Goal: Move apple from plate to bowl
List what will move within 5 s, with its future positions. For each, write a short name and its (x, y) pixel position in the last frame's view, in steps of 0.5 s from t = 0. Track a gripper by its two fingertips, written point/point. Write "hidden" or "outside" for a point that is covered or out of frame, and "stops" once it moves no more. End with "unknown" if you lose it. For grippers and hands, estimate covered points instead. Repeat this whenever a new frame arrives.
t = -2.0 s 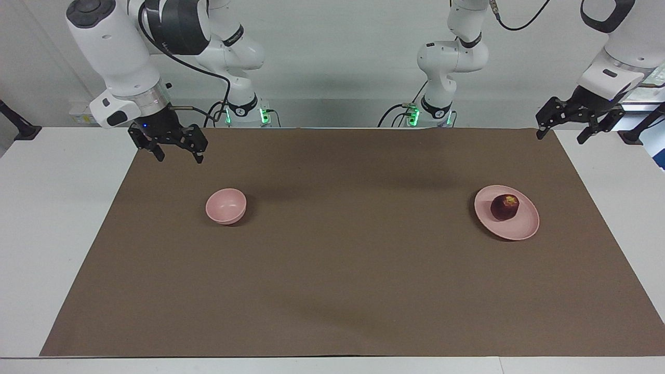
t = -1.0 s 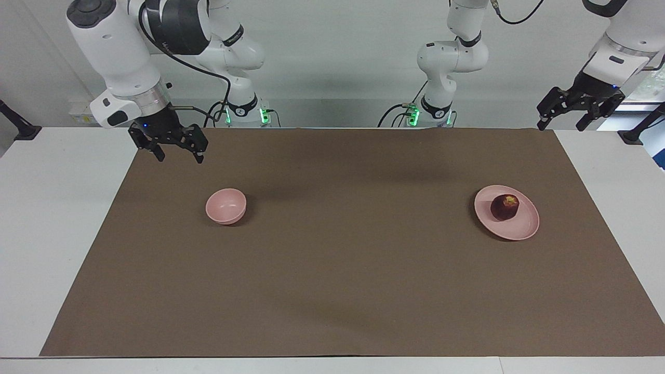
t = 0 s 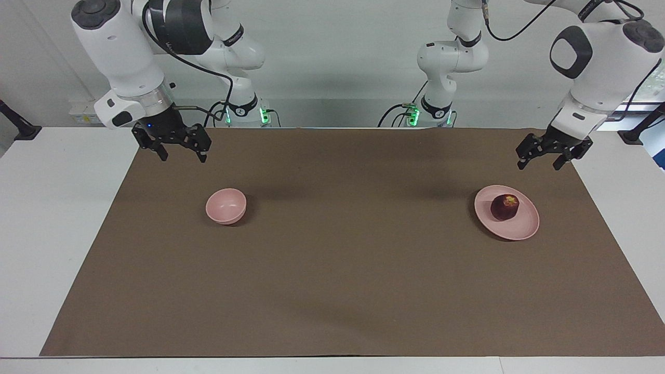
dark red apple: (505, 207) (505, 207) (505, 207) (507, 209) (495, 201) (438, 192) (399, 191) (377, 191) (369, 192) (360, 188) (360, 188)
robot's left gripper: (512, 180)/(543, 180) (503, 202)/(532, 201) (498, 208)/(525, 207) (502, 210)/(521, 210) (489, 201)/(508, 201) (433, 191)/(450, 194) (392, 190)/(408, 192) (369, 188)/(384, 191) (364, 190)/(378, 193) (354, 185)/(369, 190) (354, 185)/(369, 189)
robot's right gripper: (175, 166)/(211, 167) (198, 184)/(234, 183) (219, 192)/(255, 191) (248, 196)/(281, 197) (275, 191)/(306, 194) (304, 184)/(329, 193) (329, 186)/(348, 201) (343, 188)/(361, 204) (347, 188)/(364, 204) (354, 183)/(372, 199) (347, 186)/(364, 203)

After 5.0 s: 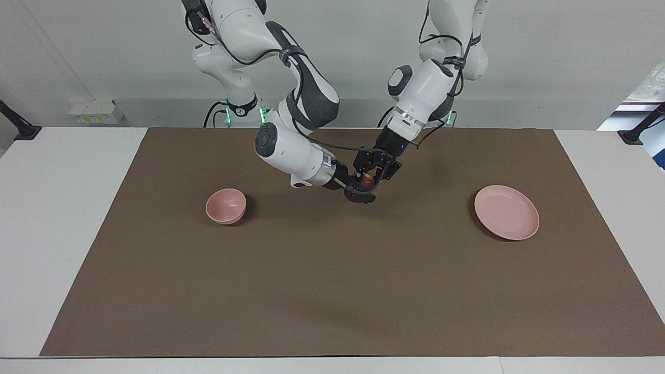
dark red apple: (359, 188) (361, 189) (362, 187) (363, 186) (324, 193) (299, 197) (257, 201) (224, 203) (224, 207) stops
robot's left gripper: (354, 185)/(369, 189) (356, 186)/(370, 190) (351, 179)/(373, 185) (377, 179)/(401, 183) (426, 192)/(454, 196) (501, 178)/(537, 182) (549, 141)/(588, 143) (546, 139)/(586, 141) (538, 135)/(576, 136) stops
robot's right gripper: (349, 186)/(366, 202) (348, 190)/(361, 202) (351, 189)/(363, 200) (335, 191)/(351, 199) (312, 192)/(332, 196) (265, 202)/(288, 201) (217, 206)/(240, 204) (213, 206)/(234, 204) (212, 209)/(232, 207) (197, 203)/(229, 200) (175, 179)/(210, 179)

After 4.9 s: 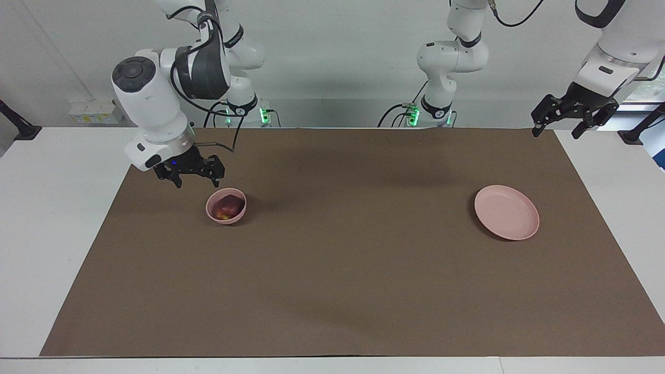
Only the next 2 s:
robot's right gripper: (181, 186)/(216, 185) (161, 158)/(198, 159) (153, 156)/(190, 159) (148, 153)/(185, 156) (147, 144)/(184, 147)

